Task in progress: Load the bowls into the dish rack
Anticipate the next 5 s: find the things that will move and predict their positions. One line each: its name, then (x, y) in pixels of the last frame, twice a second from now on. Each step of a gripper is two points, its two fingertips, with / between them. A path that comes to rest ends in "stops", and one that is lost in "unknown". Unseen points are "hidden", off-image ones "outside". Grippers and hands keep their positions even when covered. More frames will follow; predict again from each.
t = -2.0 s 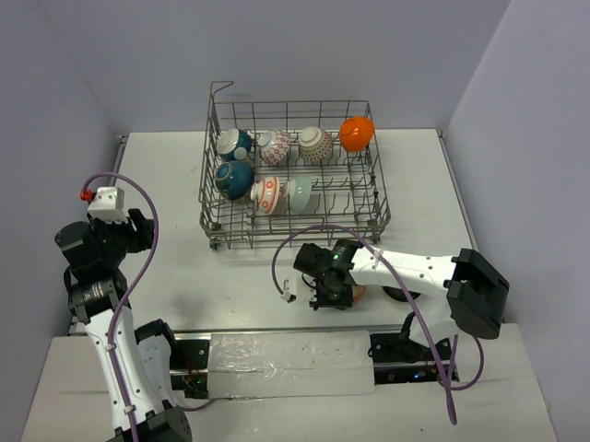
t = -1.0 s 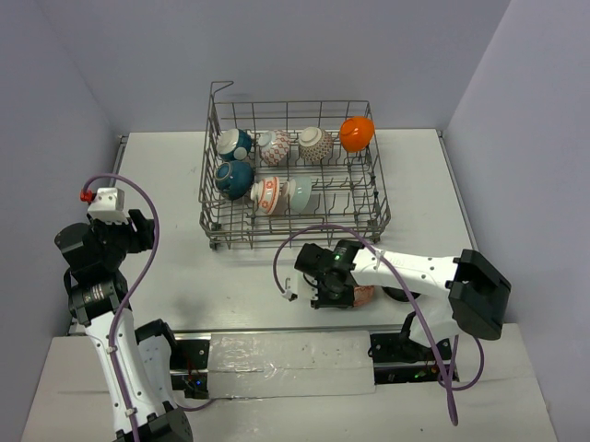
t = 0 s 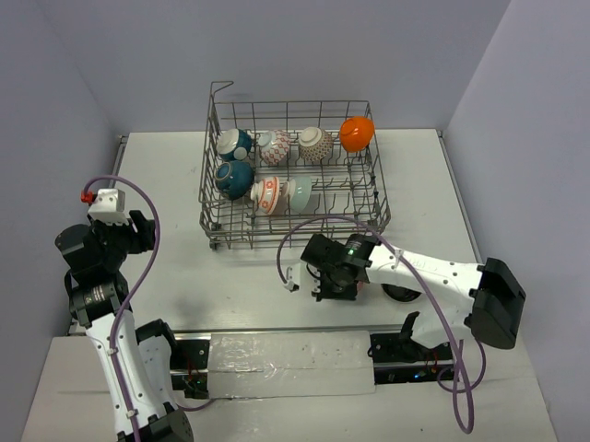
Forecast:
blue zigzag patterned bowl: (343, 280) (317, 248) (307, 210) (319, 175) (338, 162) (331, 173) (326, 173) (332, 173) (333, 174) (336, 176) (341, 177)
robot's right gripper: (342, 296)/(342, 296) (319, 268)/(319, 268) (316, 219)/(316, 218) (325, 176)/(325, 175) (341, 166)/(341, 166) (335, 170)/(335, 170) (333, 166)/(333, 166) (339, 165)/(339, 165) (341, 172)/(341, 172) (342, 176)/(342, 176) (346, 180)/(346, 180)

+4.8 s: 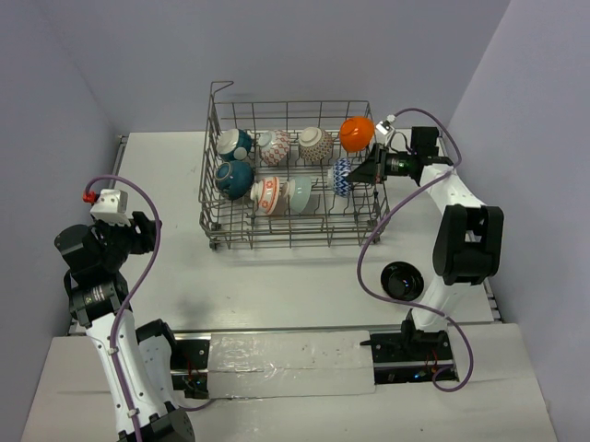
blue zigzag patterned bowl: (340, 177) (342, 178) (344, 184) (343, 191) stops
tan bowl with black interior: (402, 281) (402, 281) (402, 281) (402, 281) (402, 281) (402, 281) (402, 281) (402, 281) (403, 281) (404, 279) (409, 263)
robot's right gripper: (345, 179)/(345, 179) (348, 182)/(348, 182) (353, 186)/(354, 185) (358, 188)/(362, 188) (363, 184)/(368, 182) (389, 221)/(398, 212) (419, 259)/(432, 250) (419, 270)/(430, 263) (412, 273)/(422, 266) (417, 269)/(418, 268) (421, 261)/(421, 261)

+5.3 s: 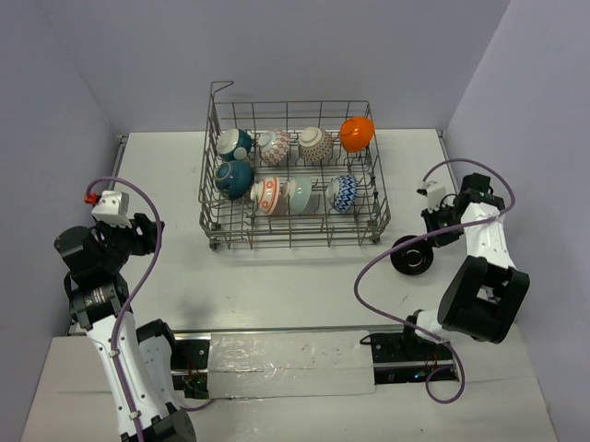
tan bowl with black interior: (411, 255) (416, 243) (413, 240) (414, 240) stops
robot's right gripper: (429, 244)/(429, 244) (431, 233)/(431, 233) (429, 232)/(429, 232) (427, 229)/(434, 227) (421, 226)/(427, 223) (410, 267)/(416, 262) (410, 262)/(415, 257) (410, 257)/(415, 251) stops

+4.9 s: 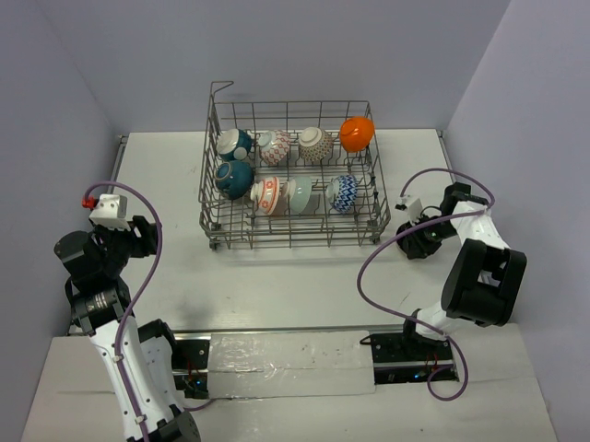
tan bowl with black interior: (417, 239) (422, 239) (424, 239) (426, 238) (426, 233) (428, 205) (383, 185) (330, 165) (286, 165) (266, 181) (249, 191)
robot's right gripper: (408, 257)/(412, 254) (409, 253)/(411, 251) (411, 256)/(414, 253) (411, 252)/(413, 250) (415, 245)/(416, 244) (420, 216)/(422, 215) (376, 198)/(377, 196) (323, 172)/(324, 171) (280, 170)/(280, 168) (260, 183)/(261, 182) (243, 191)/(243, 190)

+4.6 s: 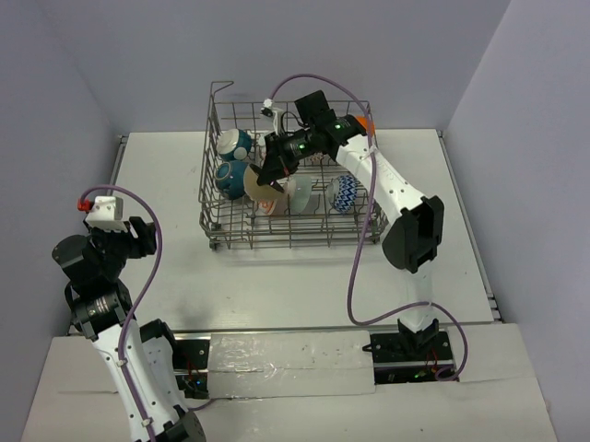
tan bowl with black interior: (264, 183) (247, 192) (232, 201) (224, 211) (227, 213) (237, 206) (234, 208) (229, 211) (226, 212) (224, 215) (226, 217)
robot's right gripper: (257, 183)/(258, 182) (242, 191)/(242, 191) (225, 196)/(226, 196) (221, 203)/(221, 203) (228, 206)/(228, 206) (239, 196)/(240, 196) (232, 197)/(232, 198) (230, 200)/(230, 201) (225, 202)/(226, 202) (225, 206)/(226, 207) (229, 209)/(232, 210)

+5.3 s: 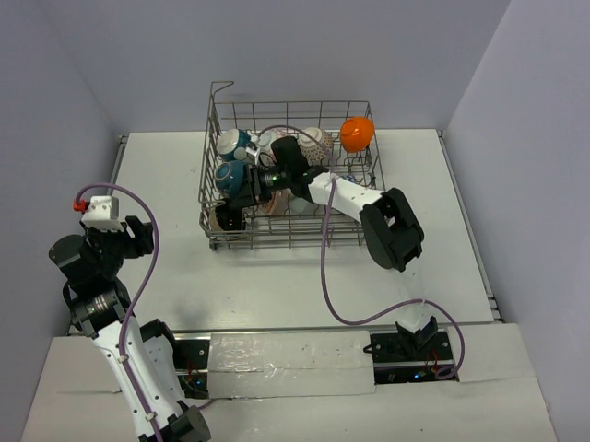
tan bowl with black interior: (227, 217) (227, 217) (227, 217) (227, 217) (227, 217) (227, 217) (226, 217) (226, 216) (231, 211) (235, 206) (233, 212)
robot's right gripper: (230, 205)/(234, 206) (220, 210)/(225, 209) (214, 214)/(219, 212) (215, 218)/(220, 216) (212, 221)/(217, 219) (214, 223)/(216, 222) (217, 221)/(217, 221) (229, 213)/(229, 213) (240, 209)/(240, 209) (247, 209)/(247, 209) (255, 216)/(255, 216)

